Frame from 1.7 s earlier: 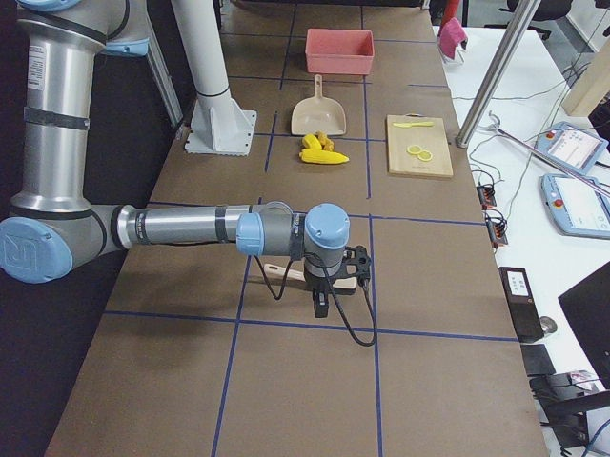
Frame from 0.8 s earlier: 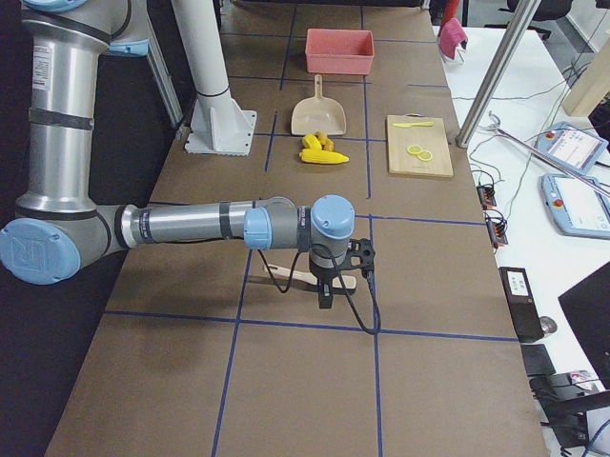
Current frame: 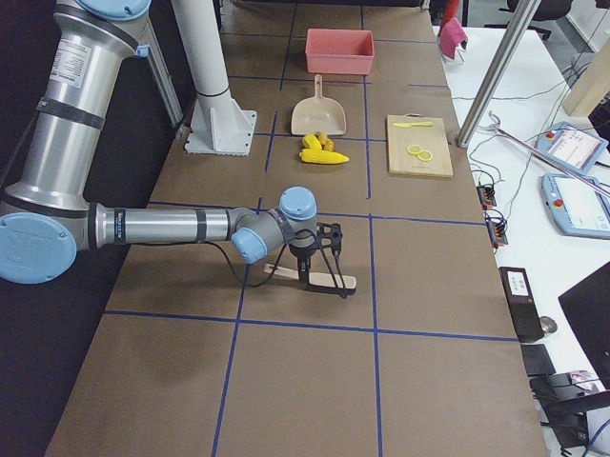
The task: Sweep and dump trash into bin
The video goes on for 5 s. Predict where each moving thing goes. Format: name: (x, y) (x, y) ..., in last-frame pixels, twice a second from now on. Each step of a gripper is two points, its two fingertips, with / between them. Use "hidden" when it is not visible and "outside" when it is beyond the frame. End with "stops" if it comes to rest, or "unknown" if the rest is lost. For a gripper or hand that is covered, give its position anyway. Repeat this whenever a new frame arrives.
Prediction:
beige hand brush with black bristles: (317, 281) (318, 279) (318, 278) (318, 276) (326, 254) (332, 244) (338, 237) (343, 230) stops
robot's left gripper: outside outside outside outside outside (357, 2)/(345, 8) (366, 24)/(349, 28) (347, 61)/(327, 61) (332, 82)/(312, 80) (325, 90)/(305, 88) (322, 96)/(304, 94)
robot's right gripper: (307, 252)/(307, 278) (295, 259)/(293, 285) (292, 264)/(290, 285) (292, 270)/(292, 278) (299, 251)/(299, 258) (315, 231)/(315, 238) stops

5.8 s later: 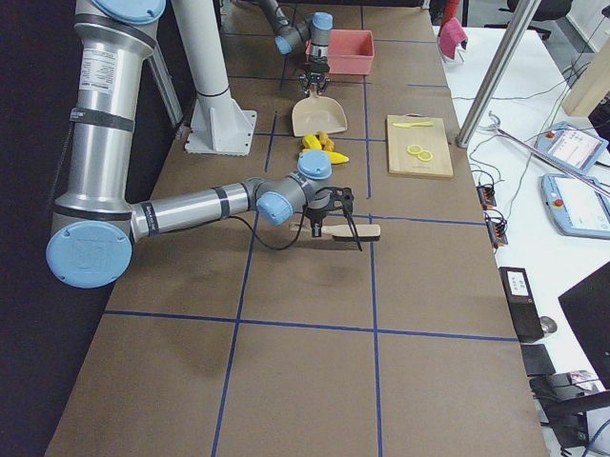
beige hand brush with black bristles: (342, 231) (342, 231) (342, 231) (342, 231) (340, 228) (339, 225) (334, 210) (328, 190) (314, 173) (314, 161) (314, 149)
yellow corn cob: (324, 157) (324, 157) (324, 157) (324, 157) (324, 157) (324, 157) (324, 157) (324, 157) (324, 157) (326, 150) (328, 142)
robot's left gripper: (315, 101)/(305, 100) (321, 101)/(314, 100) (323, 99)/(316, 99) (325, 96)/(318, 95) (320, 93)/(313, 92) (321, 97)/(314, 96) stops
robot's right gripper: (317, 228)/(317, 235) (316, 229)/(317, 236) (316, 229)/(317, 236) (316, 229)/(316, 236) (316, 229)/(316, 236) (315, 224)/(316, 231) (309, 197)/(309, 204) (300, 177)/(299, 183) (289, 161)/(288, 167) (290, 151)/(289, 156) (293, 143)/(293, 149)

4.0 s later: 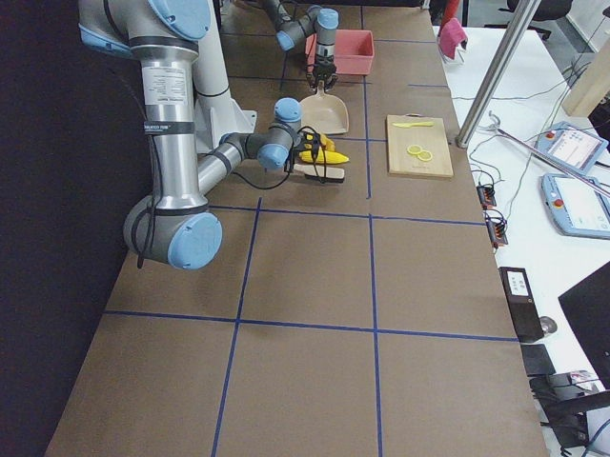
beige hand brush with black bristles: (314, 172) (314, 161) (314, 149) (313, 138) (311, 130) (309, 126) (307, 124) (306, 126) (304, 128) (305, 130) (306, 133)
yellow corn cob: (324, 157) (326, 149) (329, 142) (330, 134) (330, 126) (330, 125) (330, 124) (330, 124) (331, 124) (333, 122) (334, 120)
yellow lumpy toy vegetable: (311, 143) (310, 137) (310, 131) (308, 124) (306, 117) (307, 113) (307, 112) (309, 112) stops
orange-brown ginger piece: (325, 142) (329, 137) (333, 133) (334, 125) (333, 116) (332, 114) stops
robot's right gripper: (289, 160)/(288, 166) (289, 150)/(289, 156) (294, 143)/(293, 148) (294, 131)/(294, 136) (292, 126)/(292, 132) (291, 122)/(291, 128) (288, 122)/(288, 127) (285, 123)/(285, 128) (284, 128)/(284, 133) (283, 130)/(283, 135) (285, 133)/(285, 137)

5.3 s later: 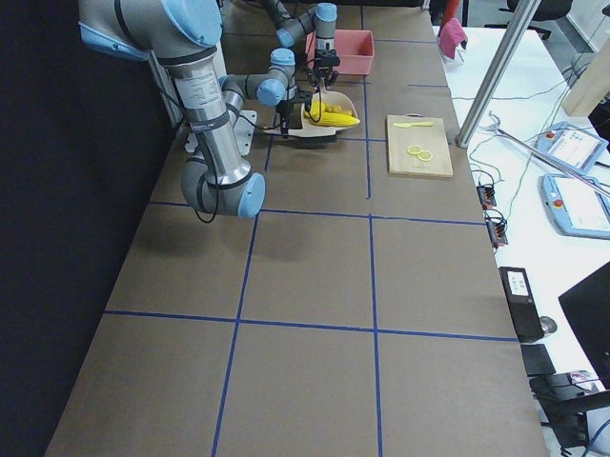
beige hand brush with black bristles: (306, 134) (309, 138) (313, 142) (316, 145) stops
beige dustpan: (329, 108) (343, 84) (356, 61) (370, 37) (376, 28) (371, 24) (364, 20) (360, 17) (355, 14) stops
yellow corn cob: (335, 119) (350, 93) (364, 67) (379, 41) (383, 33) (376, 30) (370, 29) hidden hidden hidden hidden
yellow lumpy toy vegetable: (314, 110) (327, 87) (340, 63) (354, 39) (360, 29) (357, 24) (353, 20) (347, 21) (342, 22) (336, 49) (335, 54)
orange-brown ginger piece: (336, 110) hidden hidden hidden (380, 24) (376, 22) (371, 20) (363, 22) (355, 24) hidden hidden
robot's left gripper: (326, 93)/(319, 93) (334, 74)/(328, 74) (343, 53)/(337, 53) (358, 32)/(352, 33) (366, 19)/(360, 20) (362, 12)/(356, 13) (359, 11)/(353, 12) (357, 5)/(351, 6) outside outside outside
robot's right gripper: (289, 138)/(289, 142) (294, 141)/(294, 145) (294, 144)/(294, 148) stops

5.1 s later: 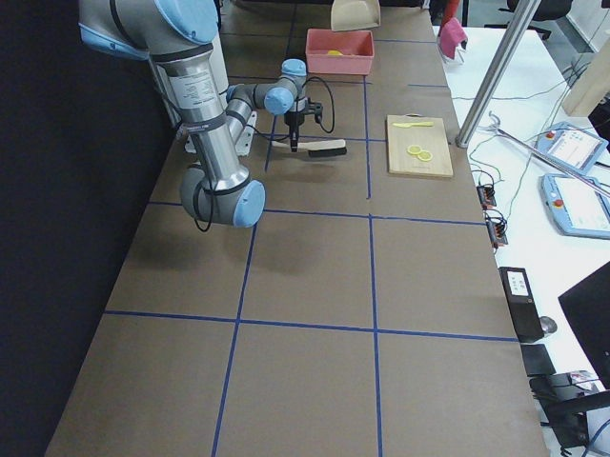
beige dustpan: (356, 10) (349, 30) (342, 49) (336, 68) (330, 88) (324, 107) (322, 114) stops
robot's left gripper: outside outside (352, 29)/(345, 29) (336, 57)/(329, 56) (325, 83)/(318, 82) (323, 95)/(316, 95) (323, 101)/(316, 100) (327, 100)/(313, 99) (331, 93)/(312, 92) (337, 74)/(319, 76) (355, 46)/(342, 53)

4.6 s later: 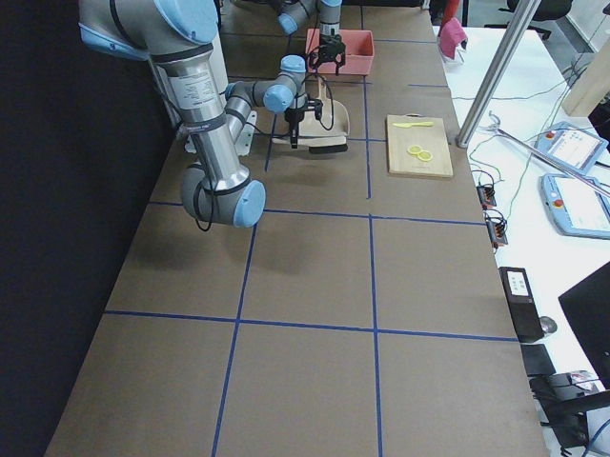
beige hand brush with black bristles: (316, 143) (317, 143) (318, 143) (318, 144) (325, 150) (332, 156) (339, 163) (333, 195) (326, 231) (318, 266) (316, 273)
robot's left gripper: (340, 71)/(322, 74) (357, 40)/(345, 48) (357, 10)/(352, 19) outside/(347, 5) outside/(332, 3) stops
robot's right gripper: (294, 144)/(294, 148) (296, 144)/(296, 148) (296, 144)/(296, 148) (296, 144)/(296, 148) (298, 143)/(298, 147) (305, 141)/(305, 146) (314, 159)/(314, 164) (313, 208)/(312, 214) (296, 250)/(296, 257) (290, 267)/(290, 274) (290, 271)/(290, 278)

